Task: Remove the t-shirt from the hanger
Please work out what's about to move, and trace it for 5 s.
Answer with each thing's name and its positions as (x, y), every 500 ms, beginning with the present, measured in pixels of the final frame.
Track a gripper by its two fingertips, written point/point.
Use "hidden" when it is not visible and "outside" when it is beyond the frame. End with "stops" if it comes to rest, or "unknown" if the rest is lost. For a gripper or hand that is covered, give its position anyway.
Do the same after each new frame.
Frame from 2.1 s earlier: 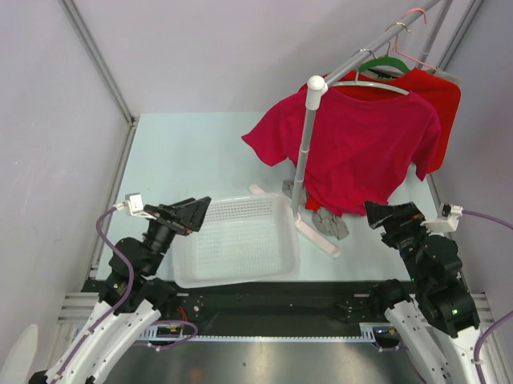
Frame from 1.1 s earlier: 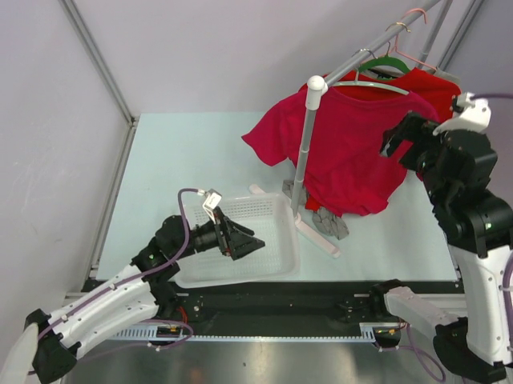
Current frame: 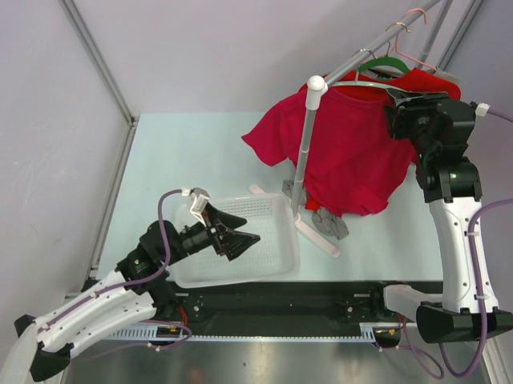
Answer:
magenta t-shirt: (347, 147) (345, 147) (345, 147) (345, 146) (344, 146) (336, 147) (331, 157) (341, 174) (342, 176) (339, 175) (334, 174)
pale green hanger: (357, 94) (357, 94) (356, 93) (355, 93) (350, 91) (339, 94) (332, 113) (344, 142) (344, 150) (339, 150) (335, 144)
robot's left gripper: (247, 221)/(260, 235) (242, 220)/(255, 235) (241, 219)/(255, 234) (247, 223)/(260, 237) (245, 214)/(259, 227) (240, 209)/(256, 223) (235, 203)/(252, 218) (245, 192)/(263, 200) (251, 171)/(266, 173) (275, 165)/(288, 168) (279, 173)/(291, 178)
robot's right gripper: (390, 91)/(388, 106) (383, 90)/(381, 98) (389, 82)/(387, 91) (385, 81)/(383, 87) (381, 74)/(380, 76) (363, 61)/(363, 62) (357, 90)/(357, 91) (370, 129)/(370, 129) (367, 131)/(367, 132) (356, 129)/(356, 129) (356, 124)/(356, 124)

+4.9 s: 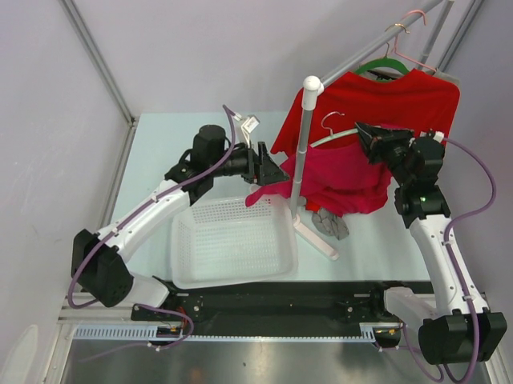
magenta t-shirt: (335, 174) (330, 178) (324, 176) (323, 177) (322, 177) (321, 178) (332, 178) (329, 188) (319, 190) stops
pale green hanger: (335, 144) (334, 143) (330, 142) (329, 144) (329, 147) (329, 148) (336, 152) (333, 161) stops
grey clothes rack: (358, 116) (369, 126) stops
robot's left gripper: (277, 173)/(289, 177) (289, 175)/(289, 175) (283, 171)/(284, 172) (284, 171)/(285, 172) (283, 170)/(284, 171) (283, 174)/(283, 175) (278, 169)/(286, 178) (291, 140)/(298, 148) (316, 142)/(320, 148) (329, 143)/(332, 147) (318, 140)/(324, 145)
robot's right gripper: (357, 124)/(357, 125) (357, 127)/(357, 128) (336, 127)/(337, 135) (333, 123)/(340, 136) (346, 131)/(348, 140) (348, 132)/(350, 139) (348, 132)/(348, 132) (342, 144)/(342, 144) (349, 147)/(349, 147) stops

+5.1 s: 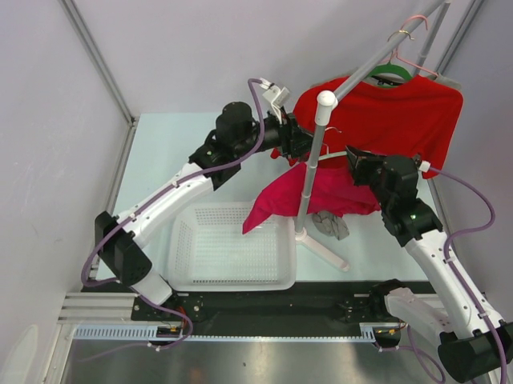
magenta t-shirt: (317, 190) (316, 189) (317, 189) (316, 190) (314, 190) (311, 186) (309, 186) (302, 183) (298, 180) (300, 184) (305, 190)
pale green hanger: (330, 164) (331, 161) (333, 160) (328, 161) (324, 160) (321, 155) (317, 157) (310, 151) (305, 147) (305, 150) (303, 154)
robot's left gripper: (314, 136)/(321, 142) (320, 141)/(327, 145) (315, 138)/(326, 148) (325, 143)/(331, 149) (324, 145)/(324, 145) (315, 138)/(315, 138) (314, 142)/(314, 142) (301, 131)/(301, 131) (300, 133)/(300, 133) (299, 132)/(299, 132) (291, 136)/(291, 136)
robot's right gripper: (348, 148)/(348, 148) (345, 145)/(345, 145) (354, 145)/(354, 145) (340, 146)/(340, 146) (337, 143)/(337, 154) (355, 146)/(370, 160) (350, 158)/(370, 167) (370, 163)/(392, 176) (365, 169)/(376, 172) (381, 172)/(381, 172) (404, 196)/(404, 196)

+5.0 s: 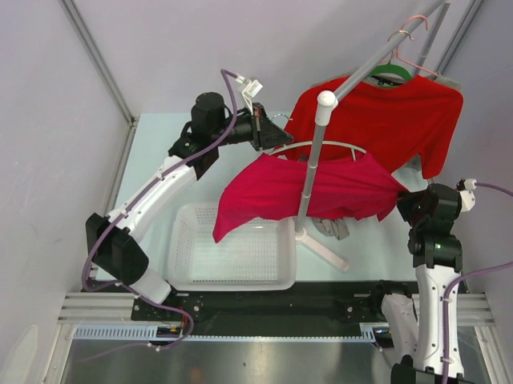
magenta t-shirt: (305, 190) (306, 192) (301, 195) (298, 199) (298, 202) (297, 202) (296, 200) (296, 199) (291, 190) (300, 203) (304, 208)
pale green hanger: (303, 154) (303, 151) (301, 131) (304, 137) (314, 155) (314, 158) (314, 160) (313, 158) (308, 146) (307, 154) (309, 152)
robot's left gripper: (291, 136)/(291, 136) (286, 135)/(286, 135) (276, 122)/(276, 122) (280, 126)/(280, 126) (292, 138)/(292, 138) (292, 140)/(292, 140) (293, 143)/(293, 143) (290, 140)/(290, 140) (290, 120)/(294, 124) (252, 102)/(272, 107) (230, 128)/(252, 129)
robot's right gripper: (403, 195)/(403, 195) (408, 208)/(408, 208) (384, 207)/(384, 207) (359, 179)/(377, 188) (352, 152)/(366, 154) (360, 151)/(371, 149) (353, 163)/(359, 158) (352, 161)/(352, 161) (348, 150)/(349, 150) (343, 141)/(343, 140) (338, 136)/(338, 136)

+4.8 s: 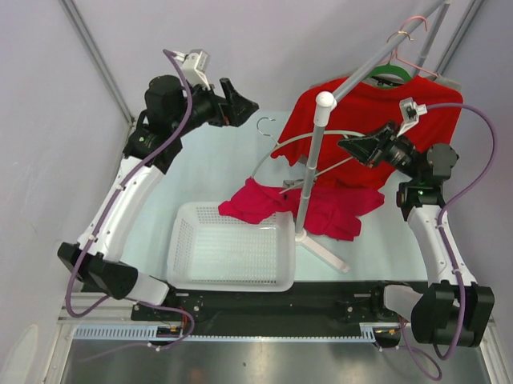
pale green hanger: (306, 157) (312, 146) (322, 138) (337, 125) (350, 128) (359, 139) (355, 148) (333, 141) (335, 141) (342, 143) (340, 140)
robot's left gripper: (234, 103)/(257, 105) (228, 154)/(248, 157) (232, 167)/(251, 171) (231, 167)/(250, 171) (232, 167)/(250, 172) (233, 168)/(251, 173) (235, 171)/(253, 175) (241, 179)/(259, 184) (242, 185)/(259, 190) (251, 191)/(267, 197) (251, 192)/(267, 197)
robot's right gripper: (339, 140)/(340, 139) (348, 129)/(349, 129) (362, 130)/(363, 129) (383, 125)/(385, 124) (400, 131)/(401, 130) (410, 147)/(411, 147) (405, 172)/(410, 171) (393, 195)/(411, 202) (366, 221)/(378, 239) (347, 208)/(359, 228) (314, 209)/(325, 223)

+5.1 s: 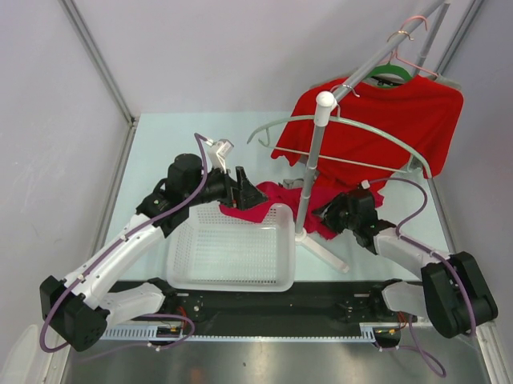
magenta t-shirt: (302, 206) (296, 200) (295, 198) (293, 196) (293, 195) (288, 192) (275, 186) (256, 177) (237, 167) (199, 156) (177, 169)
pale green hanger: (340, 139) (342, 130) (340, 132) (329, 131) (337, 140) (347, 145) (350, 146) (346, 144) (339, 142) (337, 143) (334, 139)
robot's left gripper: (250, 192)/(267, 197) (261, 191)/(277, 195) (272, 185)/(286, 190) (265, 186)/(279, 189) (275, 190)/(281, 191) (274, 182)/(274, 182) (260, 163)/(260, 163) (227, 150)/(227, 150) (197, 123)/(197, 123) (170, 99)/(170, 99) (162, 88)/(162, 88)
robot's right gripper: (314, 212)/(318, 218) (314, 191)/(314, 191) (294, 176)/(294, 176) (278, 172)/(278, 172) (278, 172)/(278, 172) (287, 168)/(290, 181) (321, 181)/(327, 198) (323, 206)/(331, 221) (327, 203)/(336, 220) stops

